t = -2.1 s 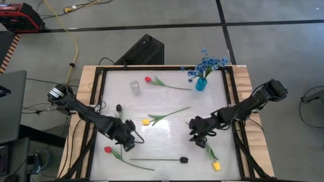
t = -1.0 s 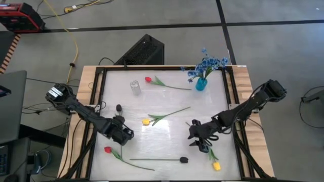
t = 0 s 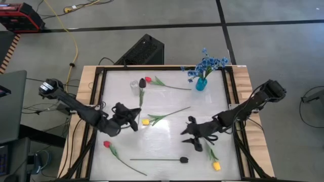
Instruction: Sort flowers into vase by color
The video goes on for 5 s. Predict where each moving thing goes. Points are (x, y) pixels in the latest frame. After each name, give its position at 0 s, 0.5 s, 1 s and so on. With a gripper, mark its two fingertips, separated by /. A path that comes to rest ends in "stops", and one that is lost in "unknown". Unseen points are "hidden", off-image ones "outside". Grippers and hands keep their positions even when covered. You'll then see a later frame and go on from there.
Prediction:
black tulip with leaves: (141, 99) (158, 114) (167, 120) (174, 118) (193, 103) (208, 82) (212, 72) (212, 70) (210, 69) (208, 71) (207, 75)
robot's left gripper: (141, 109)/(141, 109) (162, 126)/(162, 126) (166, 127)/(166, 127) (167, 124)/(167, 125) (161, 120)/(161, 124) (156, 118)/(157, 123) (156, 118)/(156, 122) (156, 112)/(157, 116) stops
robot's right gripper: (182, 142)/(181, 135) (165, 134)/(164, 127) (162, 129)/(162, 122) (164, 127)/(164, 126) (186, 112)/(186, 112) (203, 82)/(203, 81) (207, 73)/(208, 73) (208, 72)/(208, 72) (206, 74)/(206, 74) (204, 76)/(205, 76) (202, 78)/(203, 77)

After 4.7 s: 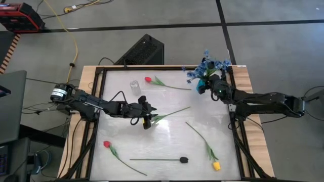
blue vase with blue flowers: (205, 73) (204, 74) (204, 78) stops
robot's left gripper: (157, 110)/(158, 114) (157, 110)/(158, 114) (155, 110)/(156, 115) (153, 114)/(154, 119) (152, 117)/(153, 121) (153, 119)/(153, 123) (156, 131)/(155, 136) (156, 149)/(154, 154) (166, 157)/(165, 162) (163, 156)/(162, 161) (158, 158)/(158, 159)
robot's right gripper: (203, 76)/(205, 76) (201, 78)/(203, 77) (201, 82)/(205, 79) (201, 82)/(205, 79) (207, 86)/(210, 83) (209, 95)/(212, 92) (207, 115)/(207, 110) (209, 132)/(209, 127) (209, 138)/(209, 132) (209, 140)/(208, 134) (208, 140)/(208, 135)

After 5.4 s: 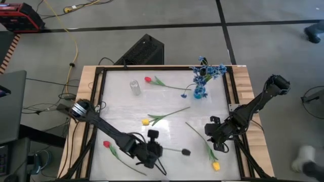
black tulip with bare stem: (168, 149) (169, 137) (178, 135) (180, 134) (181, 133) (191, 123) (210, 101) (222, 83) (223, 80) (222, 80) (216, 83)
robot's left gripper: (161, 148)/(161, 148) (167, 139)/(167, 139) (175, 136)/(175, 136) (175, 135)/(175, 135) (175, 135)/(175, 135) (171, 124)/(172, 128) (167, 122)/(168, 127) stops
robot's right gripper: (208, 141)/(207, 136) (194, 141)/(192, 135) (178, 135)/(178, 130) (178, 137)/(177, 132) (177, 134)/(177, 131) (186, 126)/(186, 125) (208, 100)/(208, 99) (220, 83)/(220, 83) (220, 80)/(221, 80) (220, 80)/(220, 80) (215, 82)/(215, 82)

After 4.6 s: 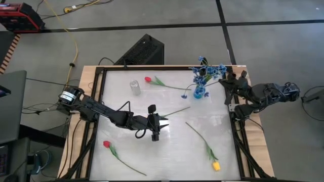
black tulip with bare stem: (221, 80) (214, 83) (209, 85) (208, 84) stops
robot's left gripper: (168, 119)/(169, 124) (168, 121)/(169, 125) (168, 123)/(168, 127) (168, 124)/(168, 128) (168, 125)/(168, 129) (167, 126)/(168, 130) (167, 127)/(167, 131) (167, 128)/(167, 132) (187, 136)/(186, 140) (204, 136)/(203, 140) (202, 133)/(200, 136)
robot's right gripper: (219, 81)/(219, 80) (214, 83)/(214, 82) (209, 84)/(210, 84) (209, 83)/(209, 83) (205, 86)/(205, 86) (205, 89)/(209, 85) (211, 102)/(214, 95) (214, 120)/(215, 113) (212, 131)/(211, 123) (214, 134)/(213, 126) (214, 134)/(213, 126)

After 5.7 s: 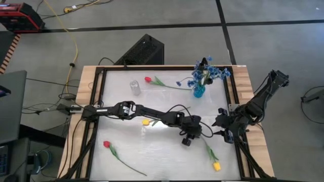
yellow tulip: (208, 149) (198, 147) (189, 146) (179, 144) (179, 144) (180, 144) (183, 142) (179, 131) (152, 87) (134, 66) (133, 62)
robot's left gripper: (197, 136)/(196, 138) (190, 143)/(190, 143) (178, 142)/(178, 142) (166, 138)/(166, 139) (175, 137)/(173, 142) (175, 138)/(174, 144) (174, 140)/(174, 141) (178, 131)/(178, 131) (147, 88)/(147, 88) (132, 68)/(132, 68) (130, 64)/(130, 64)
robot's right gripper: (214, 134)/(212, 126) (212, 132)/(212, 124) (210, 135)/(210, 128) (209, 137)/(208, 130) stops

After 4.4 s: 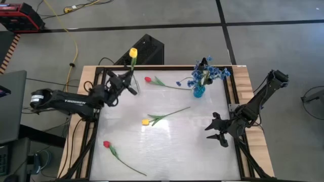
yellow tulip: (134, 67) (133, 63) (131, 59) (136, 62) (140, 65) (140, 67) (139, 69) (141, 73) stops
robot's left gripper: (133, 70)/(133, 70) (130, 64)/(130, 64) (131, 63)/(131, 63) (133, 64)/(133, 64) (136, 69)/(137, 69) (137, 71)/(140, 74) (138, 77)/(141, 80) (148, 103)/(149, 107) (153, 121)/(154, 125) (158, 124)/(159, 128) (159, 125)/(160, 130)
robot's right gripper: (207, 137)/(205, 130) (207, 138)/(205, 130) (207, 138)/(206, 130) (206, 137)/(205, 130) (206, 137)/(205, 130) (206, 137)/(205, 130) (205, 137)/(203, 130) (192, 131)/(191, 123) (180, 122)/(180, 114) (177, 116)/(178, 109) (183, 117)/(183, 117)

